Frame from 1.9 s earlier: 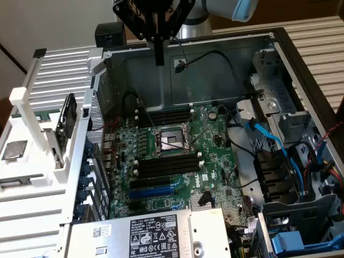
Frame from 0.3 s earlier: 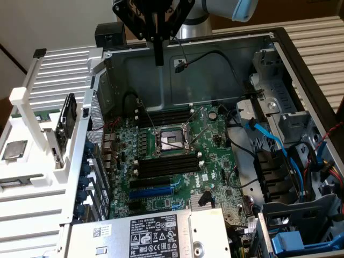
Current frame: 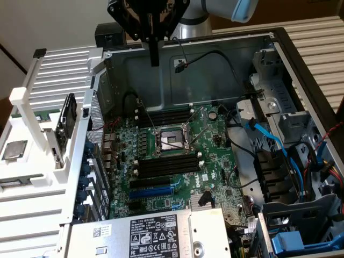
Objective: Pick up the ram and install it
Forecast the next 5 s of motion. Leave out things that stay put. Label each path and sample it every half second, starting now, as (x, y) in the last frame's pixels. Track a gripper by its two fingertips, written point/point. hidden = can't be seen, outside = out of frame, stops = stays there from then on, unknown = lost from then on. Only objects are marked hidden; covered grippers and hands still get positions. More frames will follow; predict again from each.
black robot gripper: (153, 66)/(157, 66) (144, 67)/(148, 67) (134, 68)/(138, 68) (121, 70)/(125, 69) (106, 72)/(111, 71) (91, 74)/(96, 73) (77, 75)/(82, 75) (64, 77)/(69, 76) (51, 78)/(56, 78) (38, 80)/(43, 80) (30, 82)/(35, 81)

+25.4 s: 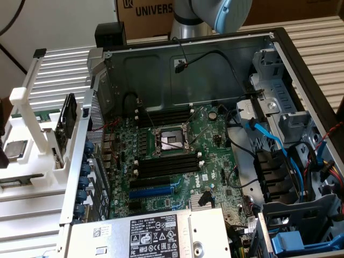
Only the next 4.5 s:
black robot gripper: (3, 167)/(6, 162) (6, 169)/(9, 163) (9, 171)/(13, 164) (12, 173)/(16, 166) (15, 175)/(19, 167) (16, 177)/(20, 168) (17, 178)/(21, 169) (18, 179)/(22, 171) (19, 180)/(23, 172) (21, 182)/(24, 173)

